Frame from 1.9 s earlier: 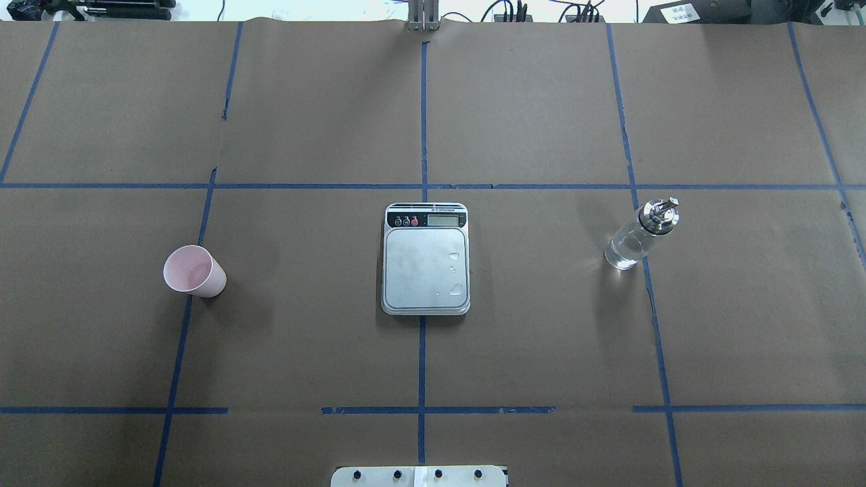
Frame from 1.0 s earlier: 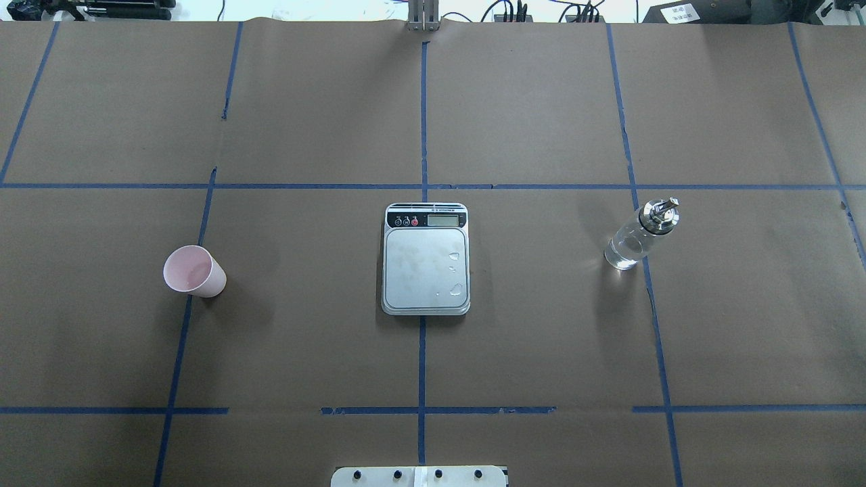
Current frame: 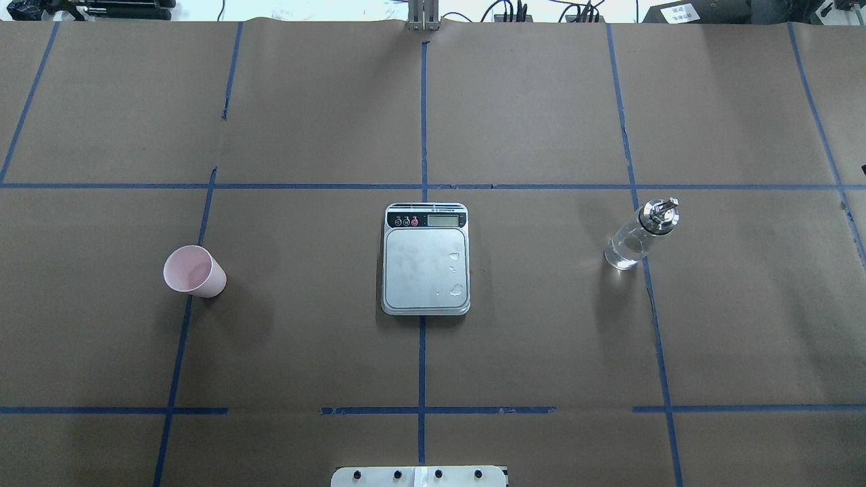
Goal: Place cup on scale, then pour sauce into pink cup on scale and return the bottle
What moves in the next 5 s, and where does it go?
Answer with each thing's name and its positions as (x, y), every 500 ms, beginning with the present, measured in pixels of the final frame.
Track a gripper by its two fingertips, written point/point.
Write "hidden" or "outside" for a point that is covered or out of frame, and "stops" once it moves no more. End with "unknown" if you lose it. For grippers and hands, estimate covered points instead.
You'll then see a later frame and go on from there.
pink cup: (195, 272) (195, 272) (195, 272) (195, 272) (195, 272) (195, 272) (209, 267) (313, 253) (403, 255) (421, 259) (427, 254)
robot's left gripper: outside (33, 124)/(75, 140) (93, 193)/(130, 195) (135, 239)/(164, 239) (151, 262)/(181, 262) (162, 269)/(178, 270) (180, 264)/(181, 264) (273, 236)/(274, 236) (392, 253)/(393, 252) (407, 255)/(408, 255) (403, 249)/(404, 248)

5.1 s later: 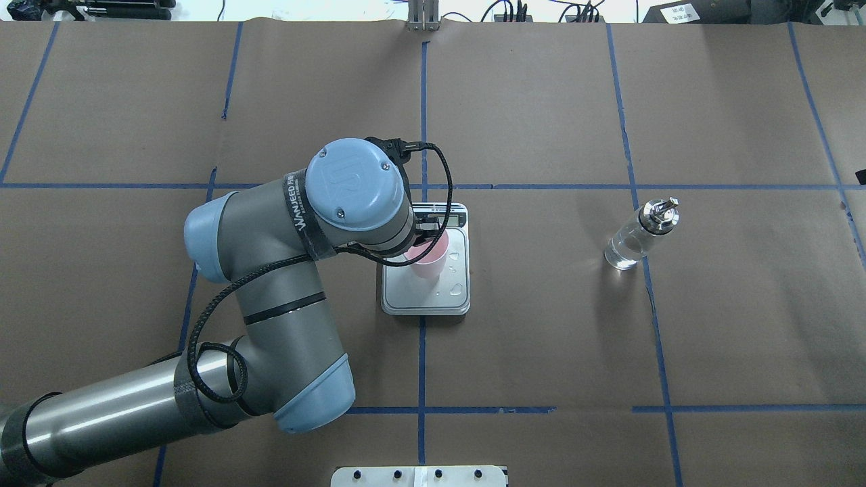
robot's left gripper: (402, 246)/(404, 246) (403, 243)/(404, 243) (389, 244)/(418, 240) (322, 220)/(380, 224) (142, 157)/(201, 175) outside/(28, 149) outside outside stops
robot's right gripper: (861, 178)/outside (861, 178)/outside (861, 178)/outside (853, 174)/outside (796, 167)/(840, 163) (723, 184)/(770, 189) (670, 223)/(727, 229) (619, 265)/(680, 267) (618, 278)/(672, 278) (624, 275)/(674, 274) (613, 273)/(663, 271)

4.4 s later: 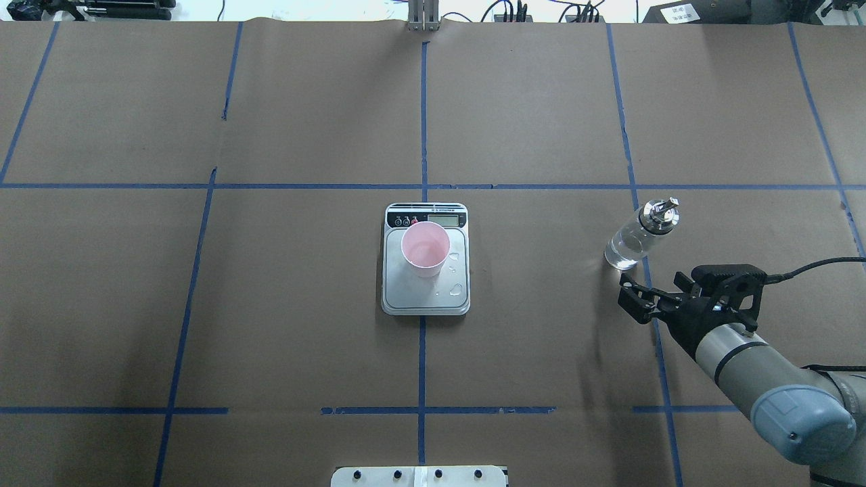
clear bottle with metal spout: (640, 235) (640, 235) (640, 235) (640, 235) (640, 235) (640, 235) (640, 232) (637, 229) (633, 216) (627, 204) (583, 183)
robot's right gripper: (623, 276)/(673, 275) (616, 273)/(665, 272) (612, 269)/(662, 265) (615, 258)/(665, 254) (614, 243)/(665, 240) (613, 232)/(664, 229) (609, 226)/(660, 223) (611, 219)/(649, 218) (605, 205)/(642, 202) (601, 192)/(640, 187) (559, 167)/(599, 156)

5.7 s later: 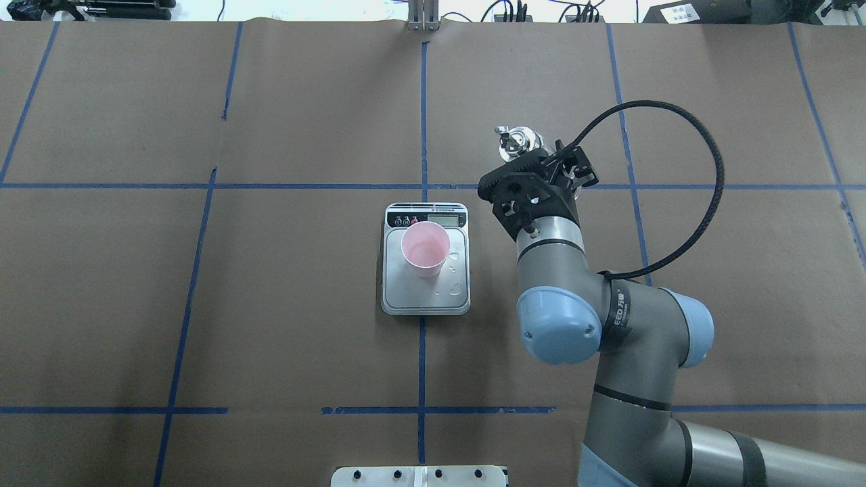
clear bottle with metal spout: (537, 168) (533, 181) (536, 176) (533, 176) (528, 177) (528, 177) (528, 177) (528, 177) (523, 178) (515, 180) (505, 183)
robot's right gripper: (521, 162)/(557, 143) (522, 177)/(548, 153) (532, 170)/(542, 145) (530, 167)/(531, 143) (528, 170)/(526, 148) (528, 170)/(526, 148) (527, 170)/(525, 148) (527, 170)/(526, 148) (523, 172)/(525, 149) (508, 174)/(520, 148) (491, 172)/(519, 145)

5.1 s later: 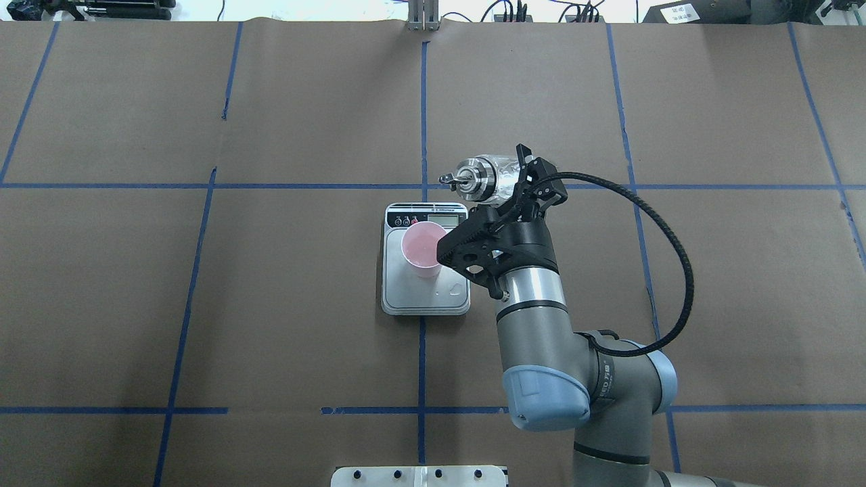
clear bottle with metal spout: (502, 184) (523, 196) (573, 211) (626, 225) (647, 231) (642, 242) (640, 247) stops
robot's right gripper: (489, 172)/(521, 147) (495, 184)/(537, 171) (568, 206)/(609, 198) (601, 215)/(640, 214) (626, 216)/(664, 218) (621, 227)/(659, 228) (619, 232)/(657, 234) (620, 234)/(657, 235) (620, 234)/(658, 235) (620, 234)/(658, 235) (614, 235)/(666, 239)

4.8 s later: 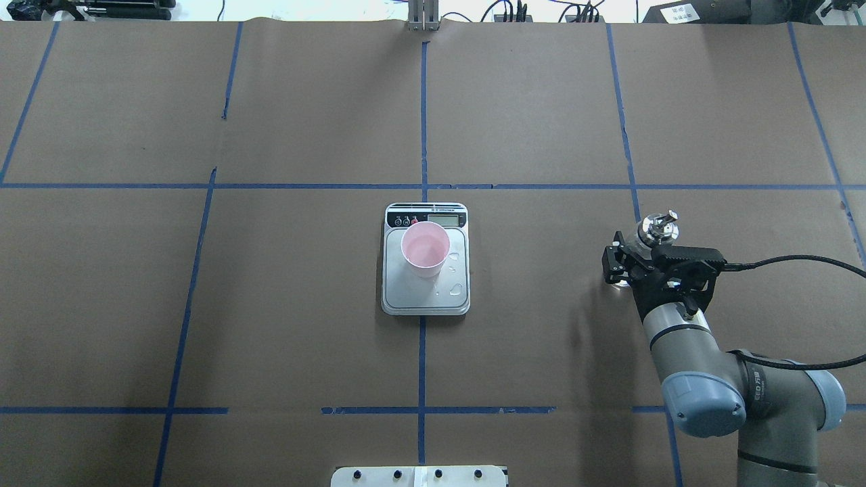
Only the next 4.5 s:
robot's right gripper: (618, 234)/(661, 237) (612, 238)/(666, 242) (592, 277)/(644, 277) (611, 304)/(665, 300) (680, 304)/(735, 296) (783, 276)/(834, 263) outside outside outside outside

